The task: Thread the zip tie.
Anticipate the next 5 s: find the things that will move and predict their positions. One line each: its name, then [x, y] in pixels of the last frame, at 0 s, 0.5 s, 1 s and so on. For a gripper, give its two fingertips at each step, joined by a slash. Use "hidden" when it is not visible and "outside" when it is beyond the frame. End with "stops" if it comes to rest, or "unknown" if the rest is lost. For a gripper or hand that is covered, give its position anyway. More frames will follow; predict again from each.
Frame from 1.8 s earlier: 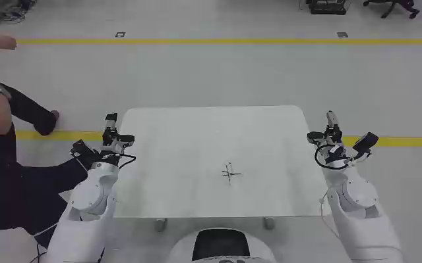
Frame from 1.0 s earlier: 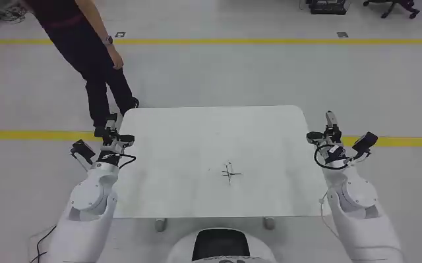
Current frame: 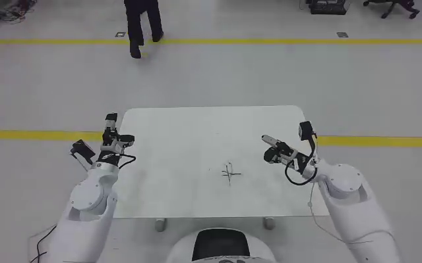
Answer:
robot's right gripper: [263, 136]/[266, 154] [257, 140]/[262, 157] [231, 156]/[248, 162] [223, 168]/[250, 166] [219, 174]/[248, 168] [223, 176]/[254, 166] [222, 175]/[252, 162] [219, 175]/[249, 161] [221, 173]/[250, 162] [221, 171]/[250, 160] [220, 168]/[250, 160]

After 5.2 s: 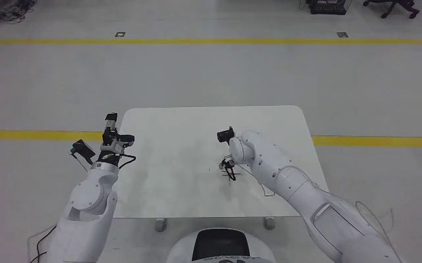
robot's right gripper: [218, 167]/[248, 159] [217, 168]/[247, 159] [216, 174]/[244, 162] [224, 171]/[239, 165] [224, 174]/[235, 169] [225, 174]/[231, 171] [227, 174]/[230, 173] [227, 175]/[230, 173] [226, 174]/[231, 171] [227, 174]/[232, 172] [230, 175]/[230, 174]

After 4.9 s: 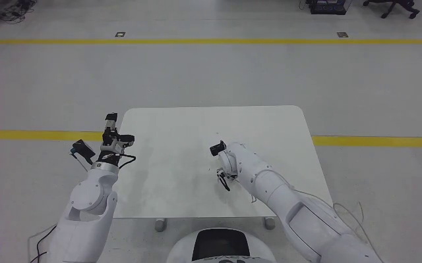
black zip tie: [228, 174] [227, 171] [230, 167] [230, 168] [230, 170] [229, 171] [228, 171] [229, 167] [231, 163] [231, 158] [232, 154]
robot's left gripper: [128, 137]/[112, 114] [128, 137]/[112, 114] [128, 137]/[112, 114] [128, 137]/[112, 114] [128, 137]/[112, 114] [128, 137]/[112, 114] [128, 137]/[112, 114] [128, 137]/[112, 114] [139, 134]/[128, 112] [170, 140]/[171, 126] [192, 157]/[207, 155]
robot's right gripper: [229, 175]/[230, 174] [227, 169]/[228, 169] [230, 165]/[230, 165] [233, 169]/[233, 169] [231, 171]/[231, 171] [228, 173]/[228, 173] [228, 173]/[228, 173] [229, 167]/[229, 167] [230, 164]/[230, 164] [230, 161]/[231, 161] [231, 153]/[231, 154]

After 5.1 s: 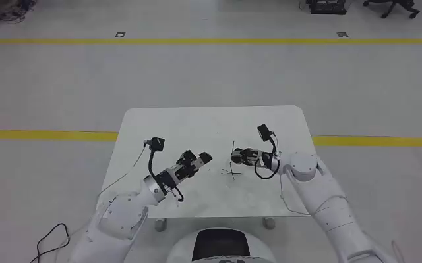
black zip tie: [232, 153] [231, 151] [228, 150] [224, 152] [221, 154] stops
robot's left gripper: [193, 157]/[209, 157] [201, 167]/[227, 194] [212, 164]/[234, 202] [215, 162]/[234, 201] [217, 151]/[233, 189] [214, 145]/[227, 182] [212, 140]/[225, 176] [215, 142]/[225, 175] [220, 152]/[224, 165] [221, 155]/[222, 160] [220, 155]/[221, 158]
robot's right gripper: [231, 154]/[231, 154] [230, 151]/[230, 151] [226, 151]/[227, 151] [224, 151]/[224, 151] [220, 153]/[220, 153] stops

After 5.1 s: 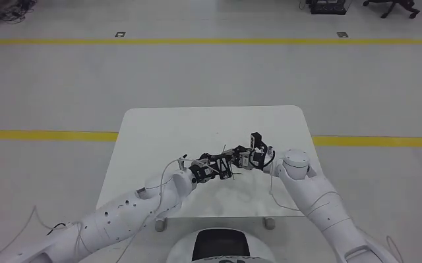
robot's left gripper: [220, 156]/[221, 158] [219, 152]/[222, 162] [219, 152]/[222, 161] [219, 153]/[221, 159] [219, 154]/[221, 160] [221, 157]/[221, 158] [219, 153]/[219, 153] [213, 152]/[213, 152] [211, 152]/[211, 152] [209, 157]/[209, 157] [208, 160]/[208, 160]
robot's right gripper: [222, 153]/[222, 154] [223, 153]/[223, 153] [223, 153]/[223, 153] [223, 154]/[223, 154] [222, 155]/[222, 155] [222, 155]/[222, 155] [225, 142]/[226, 163] [231, 138]/[232, 165] [232, 139]/[233, 164] [235, 149]/[238, 166] [242, 157]/[239, 171]

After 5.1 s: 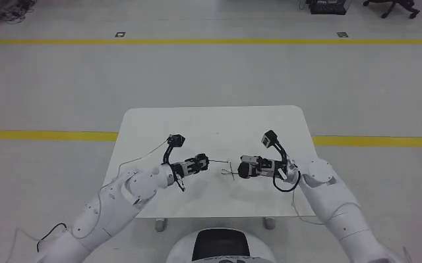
black zip tie: [215, 161] [217, 162] [217, 161] [220, 165] [224, 170] [227, 176] stops
robot's left gripper: [208, 160]/[208, 160] [208, 164]/[208, 164] [208, 162]/[208, 161] [211, 165]/[211, 165] [215, 172]/[215, 171] [218, 177]/[218, 177] [217, 177]/[217, 177] [217, 177]/[217, 176] [216, 178]/[217, 168] [212, 180]/[214, 161] [218, 180]/[219, 161]
robot's right gripper: [242, 157]/[239, 171] [250, 167]/[247, 177] [248, 166]/[244, 176] [250, 165]/[242, 177] [242, 170]/[239, 177] [239, 172]/[237, 176] [238, 175]/[237, 176] [238, 175]/[238, 176] [240, 173]/[239, 173] [237, 175]/[237, 175] [235, 176]/[235, 176]

